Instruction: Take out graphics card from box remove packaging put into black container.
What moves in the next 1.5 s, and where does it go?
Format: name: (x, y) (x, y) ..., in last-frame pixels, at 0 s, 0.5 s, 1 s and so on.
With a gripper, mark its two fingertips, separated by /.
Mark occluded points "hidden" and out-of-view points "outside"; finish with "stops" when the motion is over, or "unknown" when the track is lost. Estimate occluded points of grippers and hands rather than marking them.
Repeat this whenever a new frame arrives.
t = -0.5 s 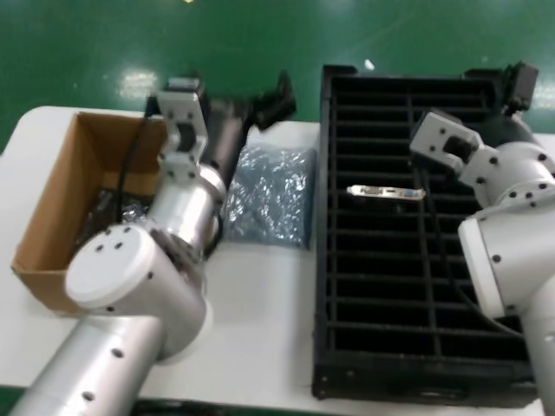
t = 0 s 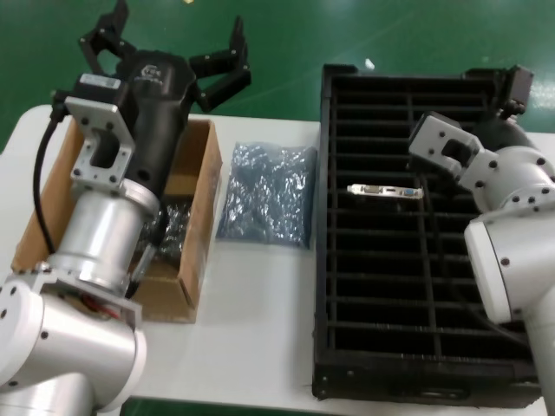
robot's left gripper: (125, 7)/(237, 24) (119, 63)/(224, 77) (110, 119)/(210, 130) (100, 169)/(195, 179)
robot's right gripper: (442, 158)/(494, 77) (395, 197)/(447, 124) (369, 222)/(432, 157) (378, 232)/(455, 180)

